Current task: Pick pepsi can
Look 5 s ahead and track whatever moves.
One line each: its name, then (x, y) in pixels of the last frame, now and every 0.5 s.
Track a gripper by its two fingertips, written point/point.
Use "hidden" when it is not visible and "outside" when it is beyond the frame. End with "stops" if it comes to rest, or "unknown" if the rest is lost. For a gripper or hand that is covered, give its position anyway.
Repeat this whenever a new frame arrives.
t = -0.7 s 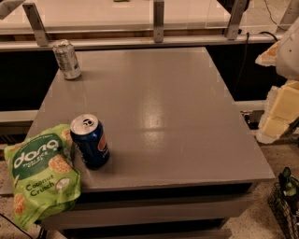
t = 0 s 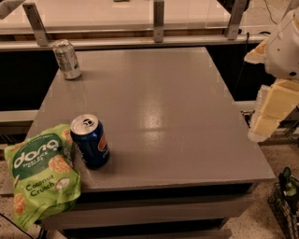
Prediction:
robot gripper with yellow fingers: (246, 59)/(256, 138) (217, 56)/(234, 135) (189, 54)/(212, 133) (159, 59)/(187, 132) (125, 69)/(158, 134) (110, 70)/(143, 139) (99, 75)/(130, 145) (90, 82)/(119, 151) (81, 88)/(107, 157) (76, 96)/(98, 156) (72, 109)/(88, 150)

